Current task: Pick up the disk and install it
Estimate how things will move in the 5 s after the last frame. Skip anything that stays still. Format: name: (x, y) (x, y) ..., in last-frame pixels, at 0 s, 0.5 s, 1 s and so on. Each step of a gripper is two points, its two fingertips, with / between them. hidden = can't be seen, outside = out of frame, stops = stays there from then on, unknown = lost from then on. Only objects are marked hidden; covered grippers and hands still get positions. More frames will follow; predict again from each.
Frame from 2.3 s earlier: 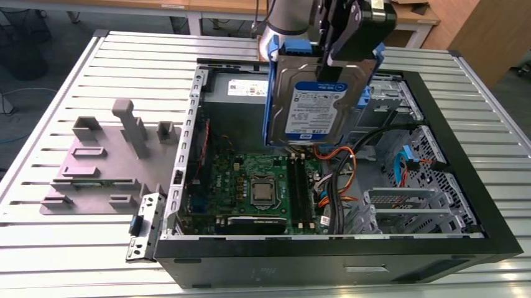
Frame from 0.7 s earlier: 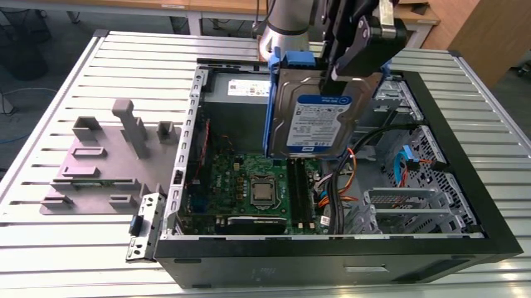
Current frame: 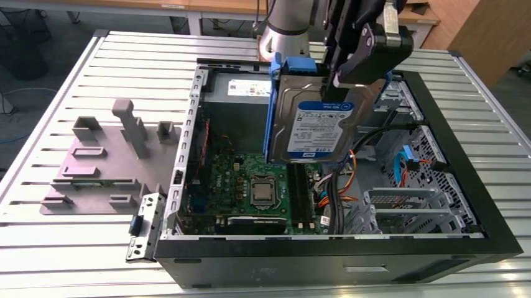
hard disk in blue caddy: (321, 114) (322, 118) (323, 123) (324, 127) (326, 131) (327, 135) (331, 138) (338, 139) (345, 140) (354, 141) (363, 142)
black Robotiq gripper: (334, 101)/(331, 92) (335, 106)/(332, 97) (336, 110)/(333, 101) (337, 115)/(335, 105) (339, 119)/(336, 110) (340, 124)/(338, 114) (344, 127)/(341, 117) (351, 129)/(348, 118) (359, 130)/(356, 119) (368, 131)/(365, 121) (379, 133)/(375, 123)

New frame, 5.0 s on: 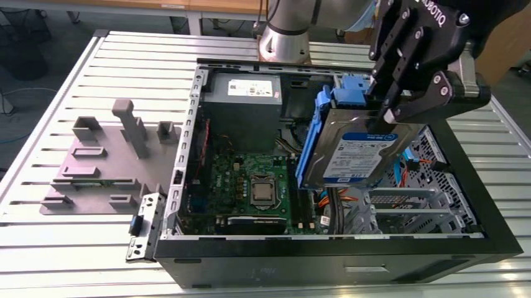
hard disk in blue caddy: (363, 142) (367, 143) (371, 144) (373, 145) (374, 146) (376, 147) (379, 148) (386, 149) (393, 149) (401, 149) (409, 150)
black Robotiq gripper: (379, 133)/(375, 123) (384, 134)/(380, 123) (388, 135)/(384, 124) (391, 136)/(386, 125) (393, 137)/(389, 126) (395, 138)/(391, 127) (398, 139)/(394, 128) (406, 140)/(401, 129) (414, 141)/(409, 130) (423, 141)/(418, 130) (432, 142)/(427, 131)

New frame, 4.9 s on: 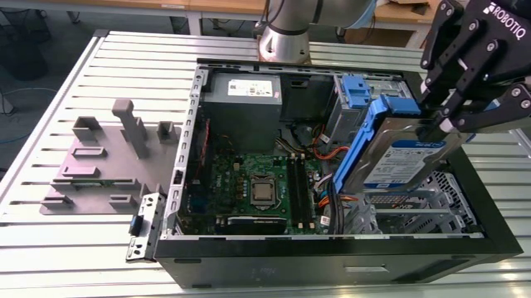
hard disk in blue caddy: (407, 150) (415, 150) (422, 151) (431, 151) (436, 151) (442, 152) (446, 154) (448, 156) stops
black Robotiq gripper: (430, 142)/(425, 131) (438, 142)/(433, 131) (447, 142)/(442, 132) (457, 143)/(451, 132) (463, 143)/(457, 133) (470, 144)/(464, 133) (474, 145)/(469, 135) (477, 148)/(472, 137) stops

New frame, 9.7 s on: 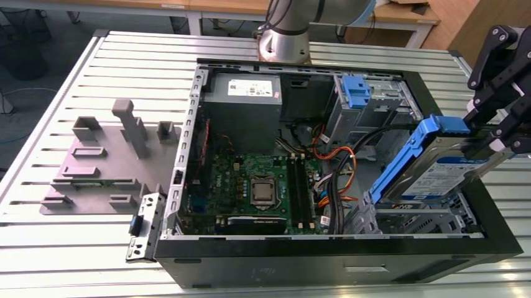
hard disk in blue caddy: (446, 166) (446, 166) (446, 166) (446, 166) (444, 168) (442, 171) (438, 173) (435, 177) (432, 180) (428, 183) (425, 186)
black Robotiq gripper: (476, 160)/(470, 149) (476, 160)/(470, 150) (476, 161)/(470, 150) (475, 161)/(470, 151) (473, 163)/(467, 152) (470, 165)/(464, 154) (465, 168)/(460, 157) (460, 173)/(455, 162) (455, 177)/(450, 166) (450, 181)/(445, 171) (446, 185)/(441, 175)

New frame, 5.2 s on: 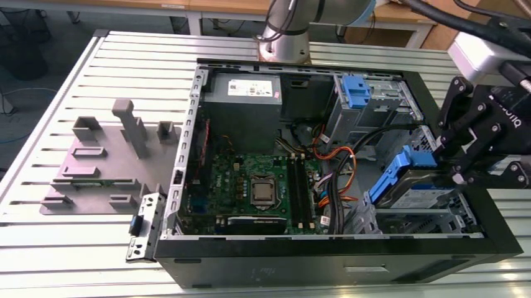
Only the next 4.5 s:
hard disk in blue caddy: (423, 187) (420, 191) (416, 195) (413, 198) (410, 200) (407, 203) (405, 206) (402, 208) (397, 214) (397, 214)
black Robotiq gripper: (444, 187)/(439, 176) (439, 192)/(434, 181) (434, 196)/(429, 185) (430, 199)/(425, 189) (426, 202)/(421, 191) (424, 204)/(418, 191) (425, 206)/(417, 187) (426, 207)/(416, 182) stops

